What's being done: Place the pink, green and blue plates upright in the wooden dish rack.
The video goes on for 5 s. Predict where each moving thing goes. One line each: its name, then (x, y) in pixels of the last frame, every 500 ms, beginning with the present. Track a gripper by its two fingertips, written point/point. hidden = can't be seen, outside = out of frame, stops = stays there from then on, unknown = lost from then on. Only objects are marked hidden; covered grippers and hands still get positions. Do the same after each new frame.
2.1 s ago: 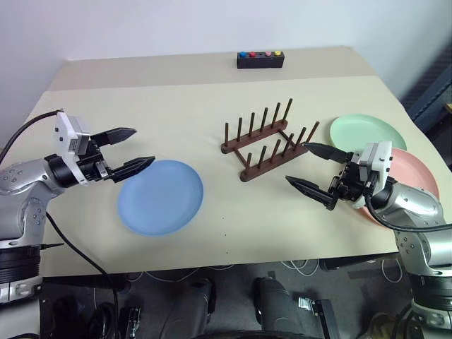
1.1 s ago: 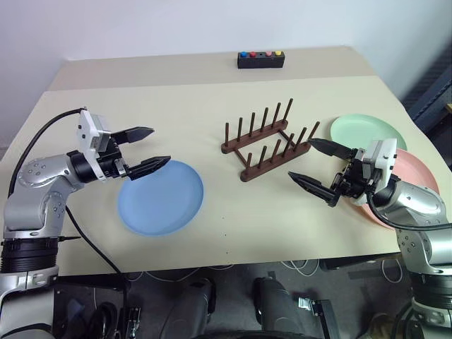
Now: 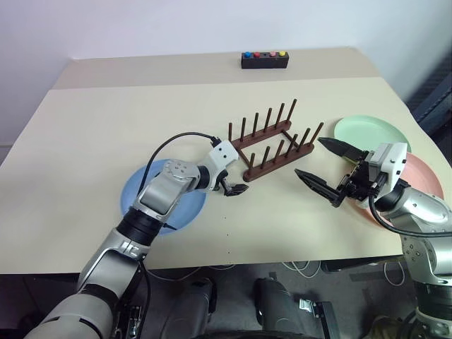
wooden dish rack: (268, 143) (273, 144) (272, 142) (261, 138) (272, 150) stops
left gripper: (235, 164)/(249, 186) (243, 165)/(258, 188) (248, 172)/(253, 177) (231, 163)/(234, 169) (230, 169)/(233, 178) (232, 167)/(236, 181) (231, 156)/(236, 181) (219, 152)/(224, 168) (226, 174)/(229, 177) (241, 186)/(244, 189) (246, 177)/(249, 181)
right gripper: (318, 138)/(295, 169) (319, 138)/(295, 169) (319, 138)/(295, 169) (323, 136)/(299, 168) (328, 136)/(305, 169) (329, 136)/(305, 167) (328, 136)/(304, 167) (320, 157)/(305, 176) (305, 181)/(303, 183) (301, 183)/(299, 185) (301, 176)/(299, 178)

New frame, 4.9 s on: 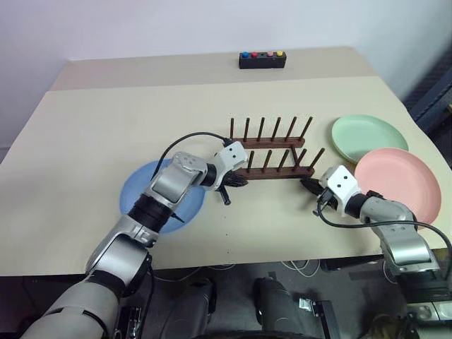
wooden dish rack: (272, 152) (270, 141) (270, 134) (270, 131) stops
pink plate: (396, 188) (396, 188) (396, 188) (396, 188) (396, 188) (396, 188) (396, 188) (396, 188) (397, 187) (396, 157) (385, 92)
left gripper: (246, 179)/(249, 183) (249, 168)/(251, 172) (247, 158)/(250, 161) (249, 153)/(252, 157) (257, 139)/(259, 142) (229, 128)/(232, 134) (208, 126)/(216, 149) (224, 132)/(226, 166) (239, 142)/(238, 177) (238, 143)/(238, 177) (234, 138)/(236, 172)
right gripper: (302, 179)/(299, 181) (297, 163)/(295, 165) (300, 155)/(298, 157) (303, 148)/(301, 150) (302, 145)/(299, 148) (302, 150)/(293, 157) (343, 147)/(319, 170) (379, 176)/(351, 196) (376, 197)/(356, 209) (374, 170)/(368, 173) (376, 102)/(371, 102)

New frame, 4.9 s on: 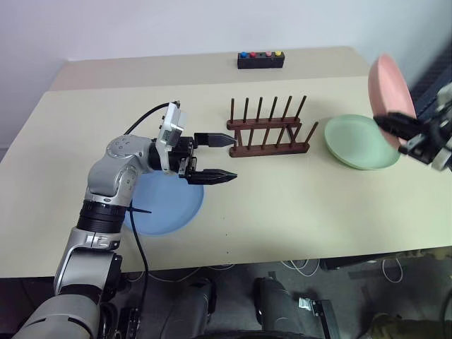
pink plate: (393, 102) (356, 52) (334, 61) (321, 81) (316, 95) (313, 102) stops
green plate: (363, 142) (363, 142) (363, 142) (363, 142) (363, 142) (363, 142) (363, 142) (363, 142) (374, 131) (392, 113) (410, 94)
left gripper: (237, 141)/(237, 175) (222, 127)/(230, 160) (213, 132)/(223, 165) (214, 132)/(224, 165) (213, 132)/(224, 165) (214, 132)/(224, 165) (216, 132)/(226, 165) (218, 132)/(227, 164) (219, 133)/(227, 166) (220, 134)/(228, 168) (221, 136)/(229, 169)
right gripper: (378, 117)/(373, 118) (369, 42)/(366, 40) (356, 49)/(353, 47) (339, 71)/(337, 69) (334, 83)/(330, 81) (338, 77)/(333, 75) (365, 86)/(345, 93) (364, 130)/(341, 149) (366, 138)/(348, 154) (379, 119)/(368, 127) (393, 100)/(387, 100)

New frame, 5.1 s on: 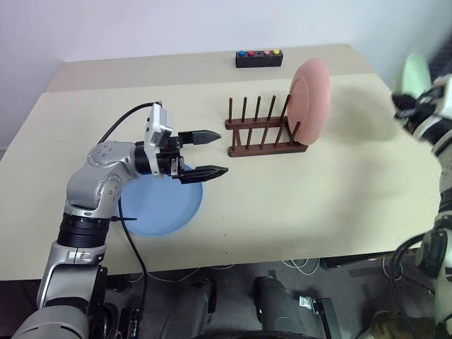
green plate: (414, 90) (374, 3) (311, 34) (287, 67) (289, 72) (287, 76) (286, 75) (285, 74) (284, 72) (287, 69) (284, 76)
left gripper: (222, 136)/(229, 169) (217, 124)/(228, 155) (207, 124)/(220, 154) stops
right gripper: (395, 96)/(391, 95) (400, 0)/(396, 0) (334, 12)/(331, 9) (296, 59)/(293, 57) (295, 68)/(292, 66) (290, 73)/(287, 71) (291, 70)/(288, 68) (291, 67)/(288, 65) (292, 63)/(289, 61) (296, 56)/(293, 54) (292, 61)/(290, 59)

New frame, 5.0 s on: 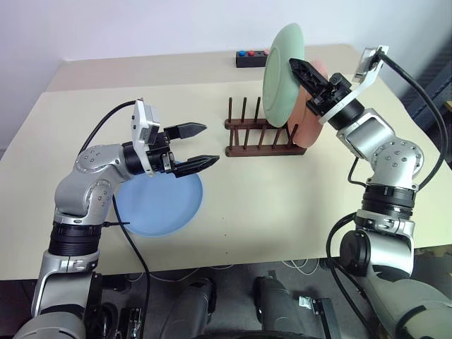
green plate: (284, 76) (283, 86) (277, 105) stops
blue plate: (160, 198) (160, 198) (160, 198) (160, 198) (160, 198) (160, 198) (160, 198) (162, 198) (165, 198) (174, 187) (193, 148)
left gripper: (207, 126)/(220, 157) (208, 127)/(221, 157) (208, 127)/(221, 157) (207, 127)/(219, 157) (203, 126)/(215, 156) (142, 125)/(160, 146) (107, 180)/(128, 191) (118, 185)/(133, 189) (131, 188)/(136, 189) (140, 181)/(143, 181) (155, 148)/(159, 148)
right gripper: (292, 61)/(290, 59) (291, 72)/(288, 70) (288, 73)/(282, 67) (295, 63)/(285, 62) (315, 39)/(300, 55) (293, 129)/(293, 175) (284, 132)/(283, 178) (282, 134)/(280, 178) (282, 135)/(279, 179) (281, 136)/(278, 179) (269, 125)/(262, 179)

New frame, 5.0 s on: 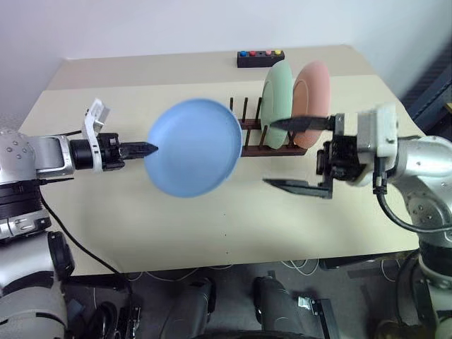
blue plate: (193, 148) (216, 76) (198, 63) (218, 64) (226, 63) (233, 63) (241, 41) (257, 8) (264, 14) (245, 51) (256, 32)
left gripper: (155, 148)/(159, 148) (177, 104)/(179, 102) (166, 100)/(167, 97) (180, 100)/(183, 98) (186, 98)/(188, 95) (188, 95)/(195, 90) (177, 105)/(195, 103) (158, 120)/(178, 137) (154, 119)/(176, 138) (157, 119)/(178, 140) (160, 122)/(179, 150)
right gripper: (269, 125)/(262, 179) (249, 80)/(245, 139) (237, 104)/(246, 138) (229, 98)/(237, 129) (226, 112)/(232, 128) (224, 120)/(229, 127) (226, 101)/(231, 109) (238, 49)/(239, 56) (255, 6)/(251, 6) (257, 25)/(254, 23) (268, 0)/(265, 0)

